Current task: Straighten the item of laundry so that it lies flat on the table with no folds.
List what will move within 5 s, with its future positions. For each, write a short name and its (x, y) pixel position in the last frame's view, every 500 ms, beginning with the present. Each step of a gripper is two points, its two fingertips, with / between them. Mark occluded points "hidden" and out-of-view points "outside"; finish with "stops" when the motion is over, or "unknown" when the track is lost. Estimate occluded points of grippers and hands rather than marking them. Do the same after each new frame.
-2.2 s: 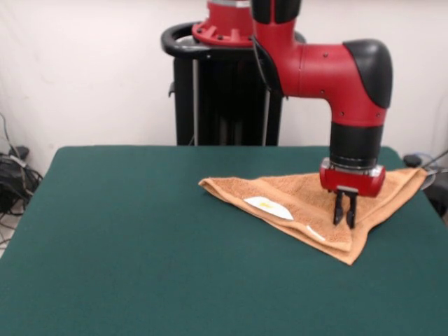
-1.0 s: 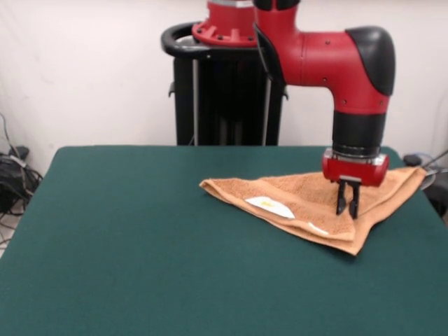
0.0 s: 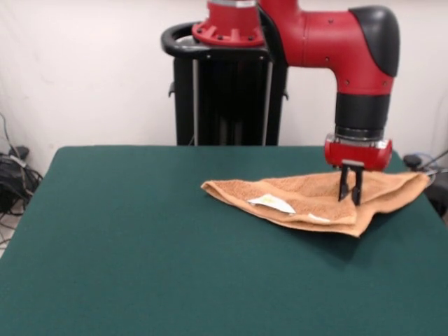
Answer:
orange towel: (325, 199) (325, 202) (326, 208) stops
gripper: (351, 203)/(351, 203) (351, 200)/(351, 200) (363, 203)/(340, 198) (363, 203)/(340, 198) (360, 203)/(338, 199) (354, 206)/(333, 201) (351, 207)/(331, 202) (352, 209)/(332, 204) (353, 210)/(332, 205) stops

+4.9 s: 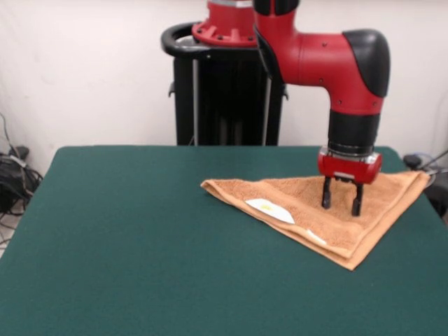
gripper: (353, 213)/(332, 208) (353, 213)/(332, 208) (353, 214)/(332, 209) (353, 214)/(332, 209) (353, 214)/(332, 209) (357, 217)/(335, 211) (371, 225)/(348, 216) (411, 233)/(385, 223) (415, 249)/(386, 239) (370, 254)/(343, 242) (343, 248)/(319, 236)

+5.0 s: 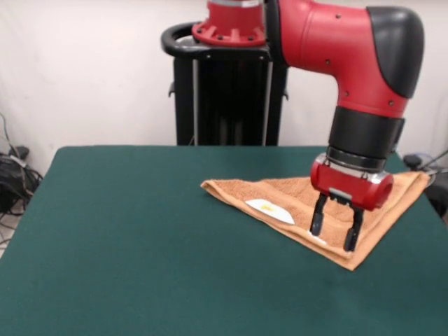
gripper: (343, 248)/(319, 236) (356, 247)/(332, 236) (366, 250)/(342, 239) (366, 250)/(342, 239) (368, 250)/(344, 239) (369, 249)/(345, 239) (368, 252)/(344, 241) (375, 249)/(352, 239) (381, 247)/(357, 237) (371, 246)/(348, 236) (360, 239)/(337, 229)

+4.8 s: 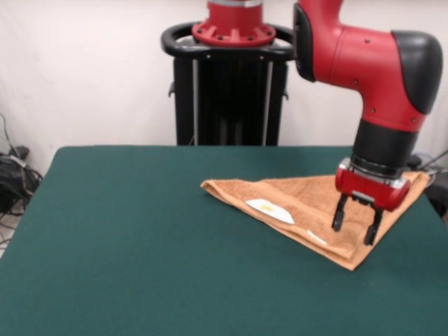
gripper: (363, 243)/(341, 233) (357, 240)/(334, 229) (328, 245)/(307, 234) (318, 251)/(299, 239) (321, 252)/(302, 240) (329, 249)/(309, 238) (335, 248)/(314, 237) (335, 248)/(314, 237) (335, 249)/(314, 237) (340, 249)/(319, 238) (341, 250)/(320, 239)

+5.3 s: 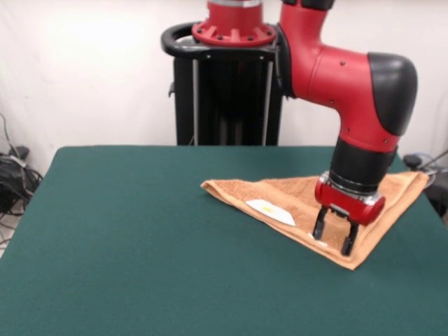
gripper: (340, 252)/(320, 240) (332, 250)/(332, 250) (332, 249)/(332, 249) (347, 234)/(347, 234) (358, 223)/(358, 223) (333, 233)/(333, 233) (323, 223)/(323, 223) (325, 217)/(325, 217) (326, 213)/(326, 213) (329, 203)/(329, 203) (349, 187)/(349, 187)

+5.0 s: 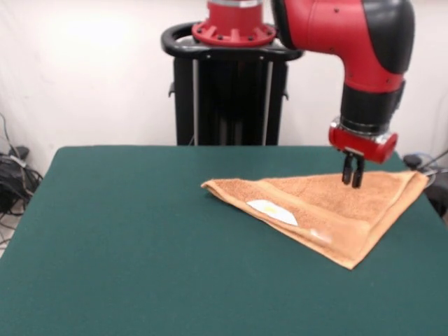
gripper: (349, 187)/(349, 187) (363, 172)/(363, 172) (375, 161)/(375, 161) (346, 182)/(346, 182) (345, 196)/(326, 187) (339, 201)/(320, 192) (336, 205)/(317, 196) (337, 215)/(319, 207) (337, 215)/(319, 207) (328, 212)/(328, 212) (328, 212)/(328, 212)

